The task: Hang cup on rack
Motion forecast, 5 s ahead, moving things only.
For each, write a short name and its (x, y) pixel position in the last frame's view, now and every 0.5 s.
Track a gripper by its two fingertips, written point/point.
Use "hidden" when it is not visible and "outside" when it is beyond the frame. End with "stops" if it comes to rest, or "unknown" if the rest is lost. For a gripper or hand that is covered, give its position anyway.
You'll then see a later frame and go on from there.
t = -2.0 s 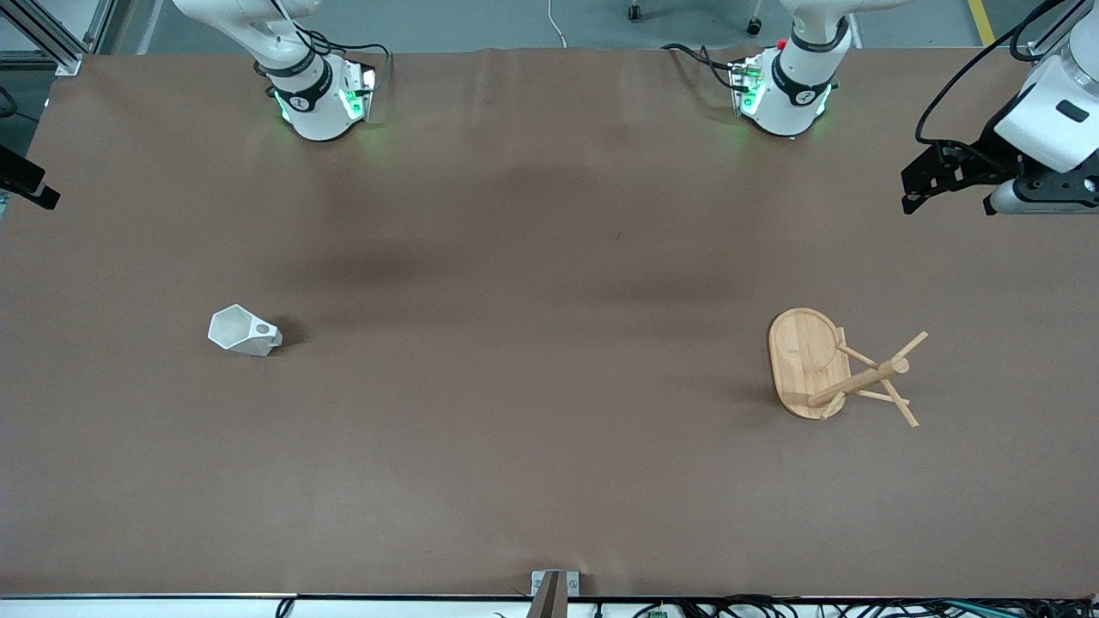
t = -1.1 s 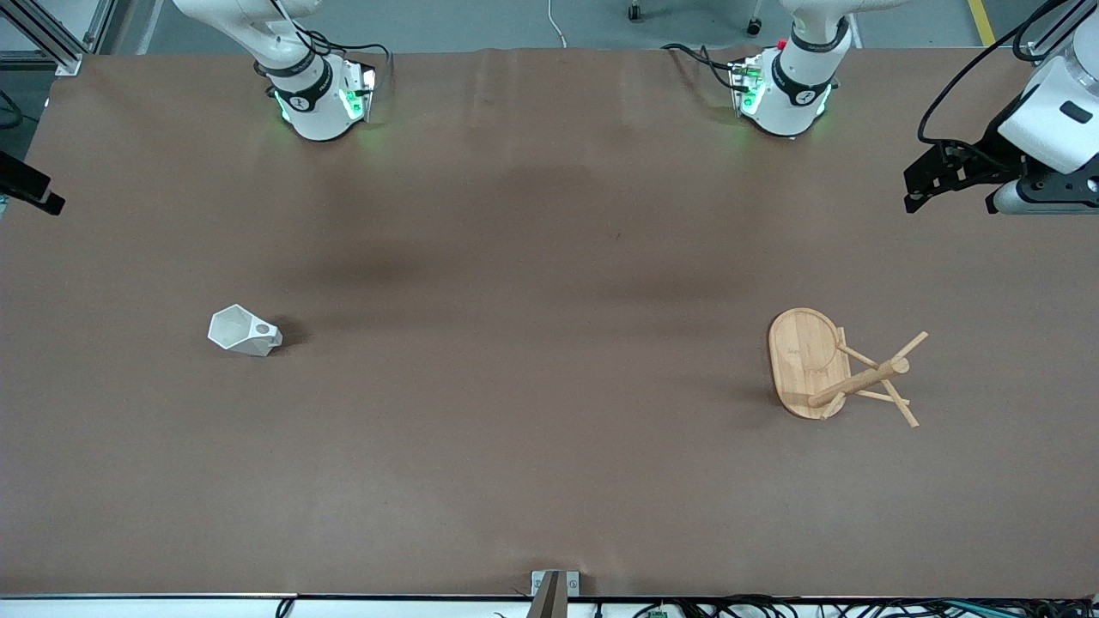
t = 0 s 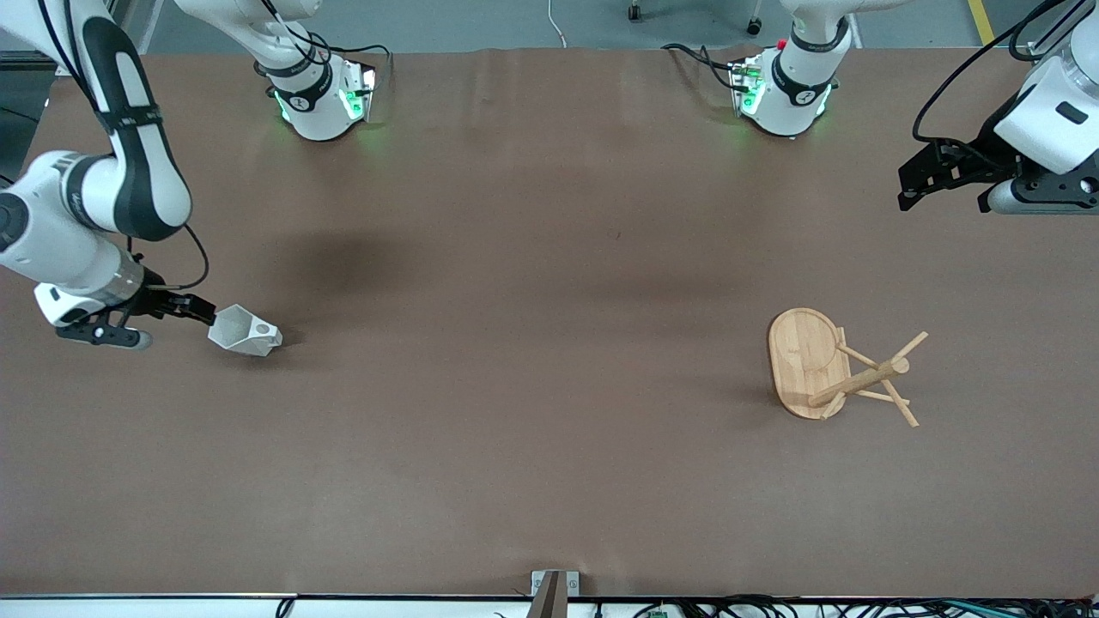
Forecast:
white faceted cup: (244, 330) (244, 330) (244, 330) (244, 330) (231, 331) (256, 327) (364, 312) (454, 280) (477, 261) (501, 243) (519, 228)
robot's left gripper: (903, 205)/(977, 207) (897, 202)/(970, 204) (887, 195)/(959, 198) (882, 194)/(952, 198) (884, 195)/(955, 198) (909, 213)/(985, 213) (844, 215)/(913, 230) (674, 192)/(731, 230) (592, 165)/(630, 217) (567, 180)/(592, 235) (543, 166)/(564, 221)
robot's right gripper: (162, 311)/(209, 318) (188, 322)/(231, 329) (201, 326)/(231, 331) (212, 328)/(229, 330) (217, 327)/(219, 327) (217, 330)/(219, 330) (356, 312)/(357, 312) (450, 281)/(451, 281) (497, 255)/(498, 255) (515, 231)/(515, 231) (515, 231)/(515, 231)

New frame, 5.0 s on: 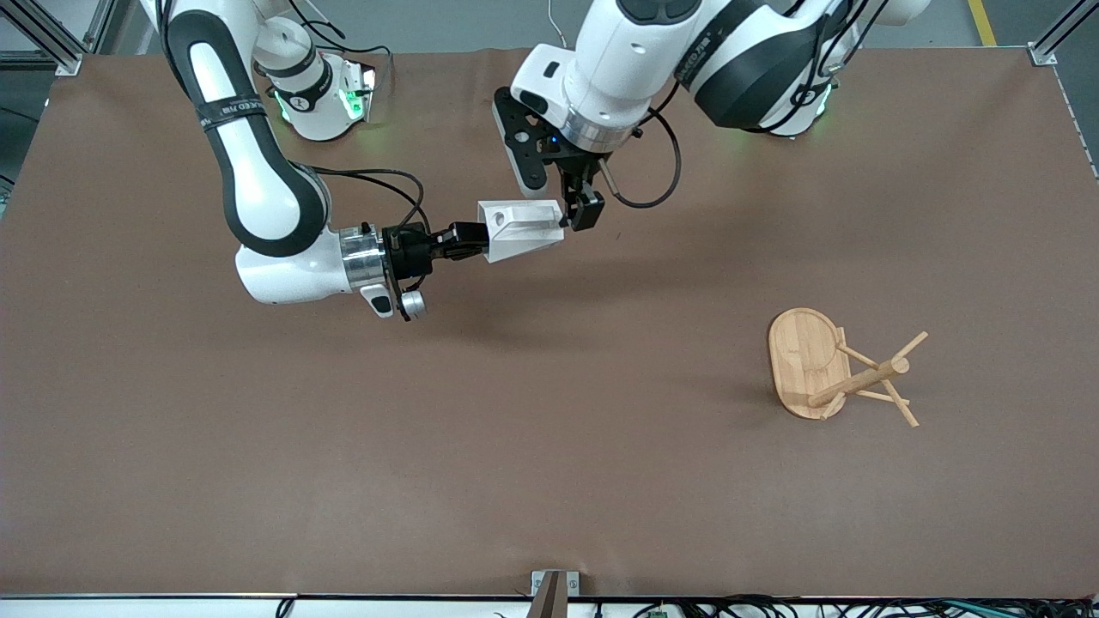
white faceted cup: (519, 228) (519, 228) (519, 227) (524, 221) (524, 221) (524, 222) (525, 226) (548, 246) (582, 267) (616, 288) (653, 305)
robot's left gripper: (544, 166)/(564, 222) (538, 168)/(559, 223) (535, 178)/(555, 233) (536, 184)/(555, 239) (540, 199)/(554, 240) (540, 199)/(554, 240) (543, 202)/(557, 243) (567, 219)/(583, 259) (614, 250)/(640, 288) (625, 249)/(658, 282) (660, 262)/(694, 292)
robot's right gripper: (515, 231)/(515, 231) (515, 231)/(515, 231) (516, 231)/(516, 230) (523, 223)/(523, 223) (522, 225)/(522, 224) (522, 225)/(522, 224) (510, 227)/(513, 216) (385, 275)/(401, 261) (230, 285)/(268, 281) (92, 273)/(145, 276) (14, 208)/(79, 219)

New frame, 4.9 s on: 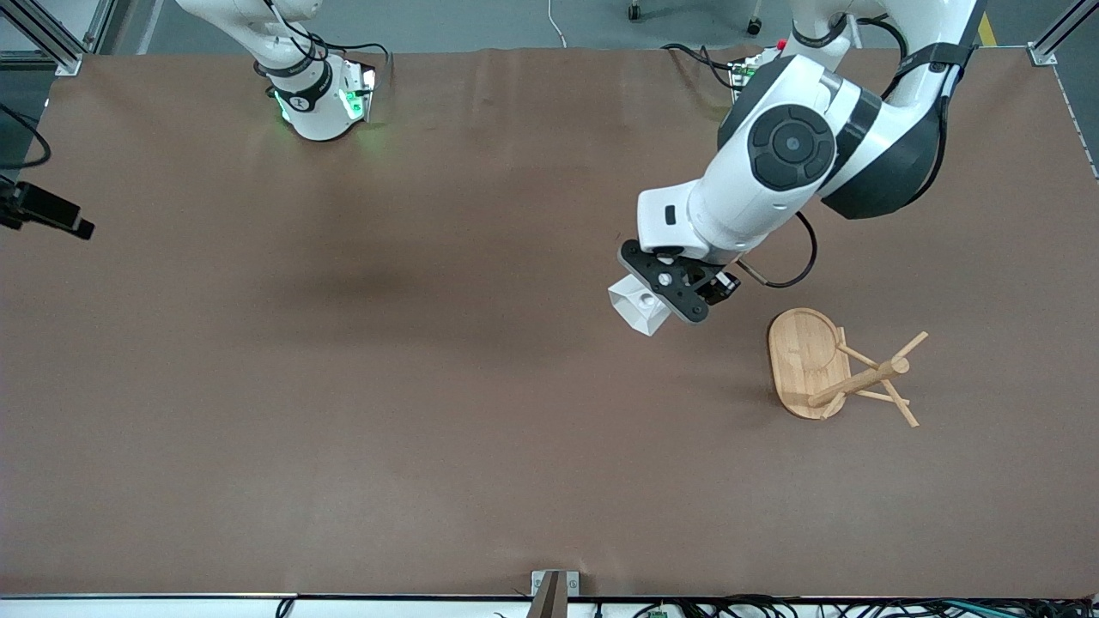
white faceted cup: (642, 304) (688, 311) (748, 325) (787, 336) (806, 343) (806, 346) (814, 352) (825, 360) (835, 371) stops
robot's left gripper: (652, 259)/(685, 290) (690, 271)/(726, 296) (748, 286)/(783, 308) (784, 299)/(820, 321) (800, 306)/(838, 327) (797, 311)/(835, 330) (804, 318)/(842, 337) (812, 324)/(849, 342) (812, 325)/(854, 345) (818, 326)/(869, 346) (846, 276)/(905, 287)
robot's right gripper: (27, 223)/(91, 232) outside/(55, 206) outside/(51, 219) outside/(50, 219) stops

